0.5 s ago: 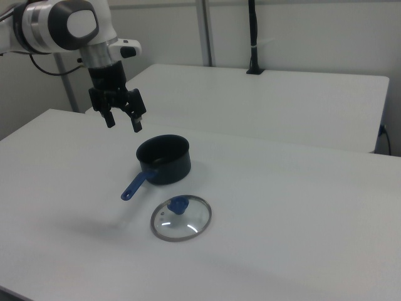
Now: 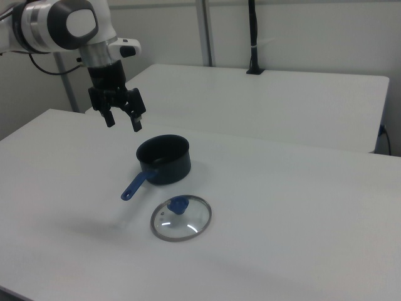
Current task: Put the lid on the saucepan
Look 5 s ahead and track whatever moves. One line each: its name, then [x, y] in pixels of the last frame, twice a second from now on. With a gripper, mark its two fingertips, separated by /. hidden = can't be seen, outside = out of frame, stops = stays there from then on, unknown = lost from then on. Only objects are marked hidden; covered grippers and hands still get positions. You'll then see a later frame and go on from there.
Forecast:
glass lid with blue knob: [181, 217] [181, 217] [181, 217] [181, 217] [181, 217] [180, 217] [180, 216] [180, 216] [182, 213] [180, 194] [169, 162]
gripper: [138, 130]/[113, 126] [146, 131]/[118, 129] [188, 175]/[157, 172] [195, 202]/[165, 200] [190, 206]/[164, 203] [188, 205]/[165, 202] [190, 207]/[167, 202] [189, 210]/[168, 205] [186, 213]/[170, 209] [199, 183]/[184, 180] [187, 144]/[174, 141]

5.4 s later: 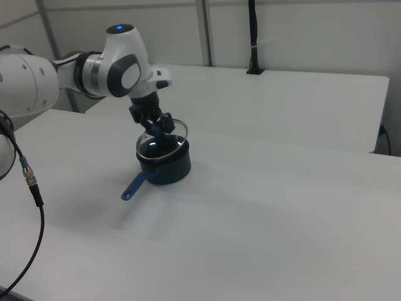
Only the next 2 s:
glass lid with blue knob: [162, 139] [162, 142] [162, 146] stops
gripper: [165, 139]/[153, 135] [165, 139]/[153, 135] [167, 144]/[152, 139] [163, 138]/[142, 131] [144, 121]/[121, 117]

